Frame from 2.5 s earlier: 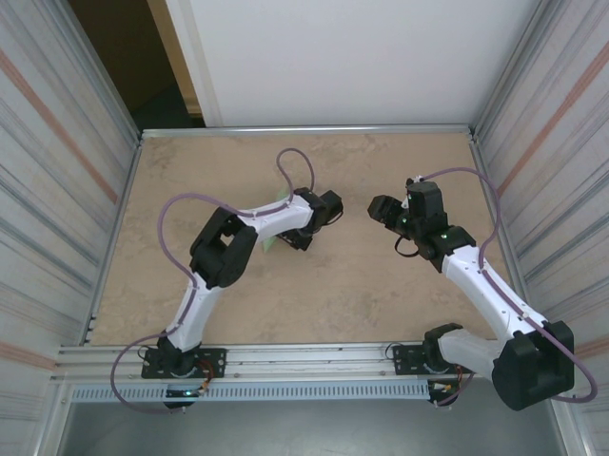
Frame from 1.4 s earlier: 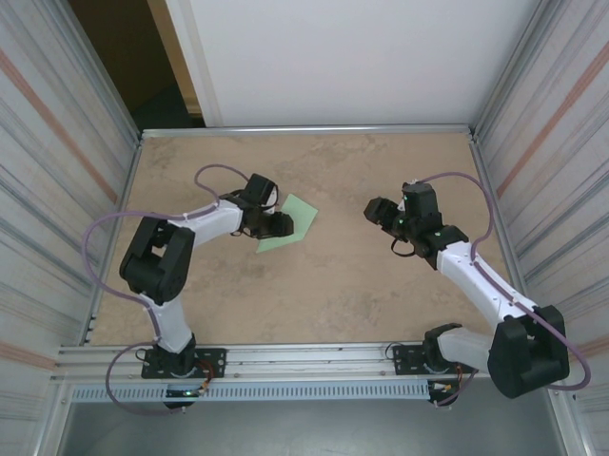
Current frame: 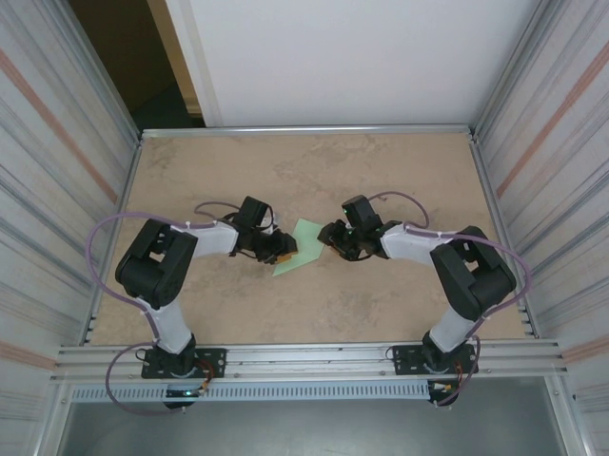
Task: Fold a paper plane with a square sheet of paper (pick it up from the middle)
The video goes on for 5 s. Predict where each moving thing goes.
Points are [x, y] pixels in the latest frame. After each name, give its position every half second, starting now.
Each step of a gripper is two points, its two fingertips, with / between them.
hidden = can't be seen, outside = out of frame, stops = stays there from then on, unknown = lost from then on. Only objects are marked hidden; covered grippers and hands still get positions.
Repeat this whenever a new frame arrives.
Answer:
light green paper sheet: [302, 245] [302, 245] [302, 244] [302, 244] [303, 242] [313, 233] [327, 227] [330, 229] [334, 230] [340, 237] [347, 246]
robot's left gripper: [291, 256]/[297, 252] [291, 256]/[297, 252] [291, 256]/[297, 252] [291, 256]/[297, 252] [290, 254]/[296, 249] [291, 236]/[301, 233] [308, 242]/[320, 253] [318, 246]/[326, 259] [320, 245]/[323, 252] [321, 250]/[322, 250] [326, 257]/[326, 257]
robot's right gripper: [321, 239]/[331, 246] [315, 248]/[322, 257] [309, 252]/[316, 259] [310, 247]/[315, 253] [312, 251]/[313, 252] [327, 238]/[328, 238] [337, 236]/[338, 237] [336, 234]/[337, 235] [335, 233]/[336, 235] [333, 230]/[341, 244] [358, 220]/[369, 239]

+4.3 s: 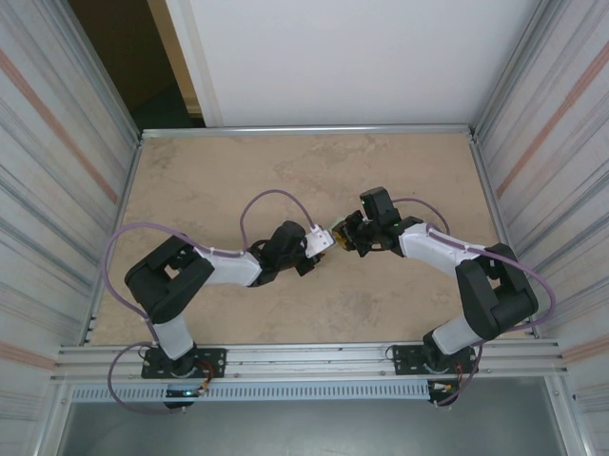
light green paper sheet: [338, 234] [344, 243] [350, 250] [351, 253] [350, 255] [349, 256] [347, 256] stops
robot's left gripper: [321, 247]/[323, 250] [323, 255]/[323, 256] [328, 260]/[328, 260] [330, 264]/[330, 264] [333, 261]/[334, 261] [337, 261]/[337, 261] [337, 265]/[338, 265] [335, 264]/[336, 264] [335, 264]/[337, 264] [332, 265]/[335, 265] [329, 263]/[334, 264]
robot's right gripper: [334, 233]/[337, 238] [350, 218]/[361, 237] [360, 230]/[373, 247] [360, 238]/[374, 252] [355, 250]/[372, 262] [347, 249]/[365, 259] [347, 250]/[365, 259] [350, 253]/[367, 263] [344, 252]/[358, 260] stops

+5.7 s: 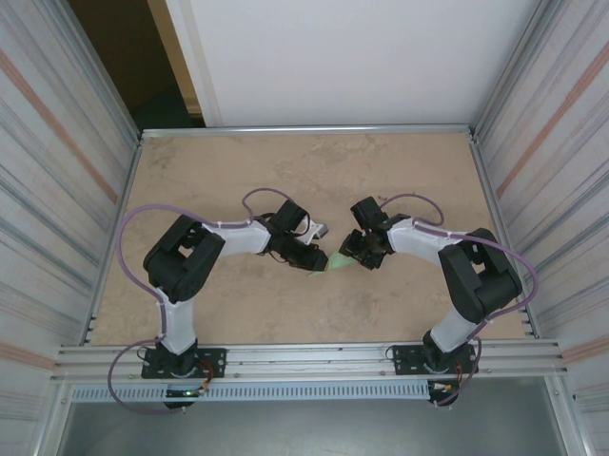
light green paper sheet: [343, 257] [342, 257] [342, 257] [342, 257] [341, 257] [341, 256] [340, 254] [340, 252] [340, 251] [338, 250] [335, 248]
robot's left gripper: [322, 268]/[327, 269] [324, 265]/[329, 266] [327, 267]/[330, 267] [327, 268]/[329, 268] [327, 268]/[329, 268] [327, 267]/[328, 267] [328, 267]/[330, 266] [329, 266]/[331, 266] [329, 266]/[331, 266] [329, 266]/[332, 266] [316, 252]/[320, 252]
robot's right gripper: [345, 254]/[359, 261] [345, 254]/[359, 261] [345, 254]/[359, 261] [346, 254]/[359, 261] [345, 253]/[359, 260] [339, 245]/[347, 249] [332, 250]/[335, 252] [338, 254]/[339, 255] [338, 257]/[339, 257] [340, 257]/[341, 258] [334, 253]/[335, 253]

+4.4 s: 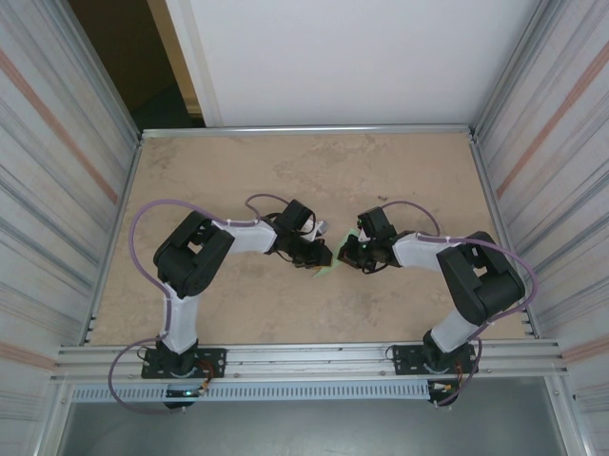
robot's left gripper: [329, 266]/[332, 266] [315, 256]/[320, 256] [330, 262]/[330, 262] [330, 265]/[331, 265] [329, 266]/[329, 266] [328, 268]/[328, 268] [320, 274]/[320, 274] [315, 278]/[315, 278] [309, 275]/[309, 275] [320, 271]/[320, 271] [318, 273]/[318, 273]
robot's right gripper: [340, 257]/[341, 258] [335, 254]/[336, 254] [335, 254]/[336, 254] [334, 254]/[335, 254] [334, 254]/[335, 255] [334, 254]/[335, 255] [333, 254]/[334, 255] [333, 255]/[334, 255] [327, 258]/[328, 258] [327, 258]/[328, 258] [330, 241]/[331, 241]

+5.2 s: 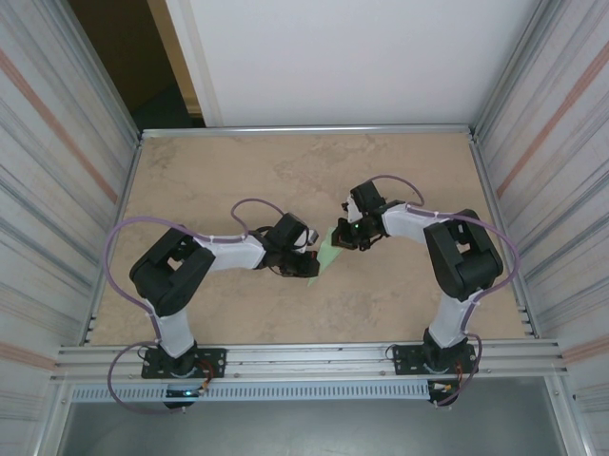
light green paper sheet: [328, 251] [328, 252] [327, 252] [326, 252] [326, 251] [326, 251] [326, 250] [325, 252] [324, 254] [310, 247] [281, 236]
robot's left gripper: [318, 273]/[318, 273] [318, 272]/[318, 272] [329, 255]/[329, 255] [328, 257]/[328, 257] [328, 257]/[328, 257] [326, 256]/[326, 256] [286, 226]/[302, 223] [237, 234]/[265, 228] [231, 236]/[261, 231] [227, 243]/[255, 234] [222, 245]/[245, 230]
robot's right gripper: [333, 243]/[334, 243] [334, 245]/[335, 246] [334, 246]/[334, 246] [334, 240]/[335, 240] [337, 247]/[337, 247] [359, 220]/[359, 220] [343, 218]/[358, 222] [324, 240]/[343, 247] [335, 249]/[342, 253] [328, 240]/[329, 241] [287, 226]/[288, 226]

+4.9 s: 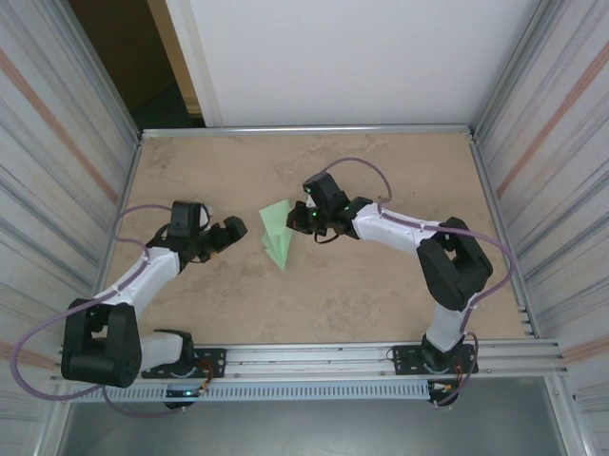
light green paper sheet: [277, 232] [291, 246] [297, 246] stops
robot's left gripper: [221, 245]/[244, 230] [235, 250]/[254, 237] [266, 255]/[279, 247] [286, 245]/[290, 243] [284, 249]/[284, 249] stops
robot's right gripper: [289, 223]/[290, 223] [303, 240]/[303, 240] [312, 243]/[313, 243] [312, 243]/[313, 243] [314, 241]/[315, 241] [318, 242]/[321, 244] [304, 245]/[317, 246] [294, 255]/[308, 255] [286, 264]/[303, 259] [294, 262]/[305, 259] [297, 263]/[304, 261]

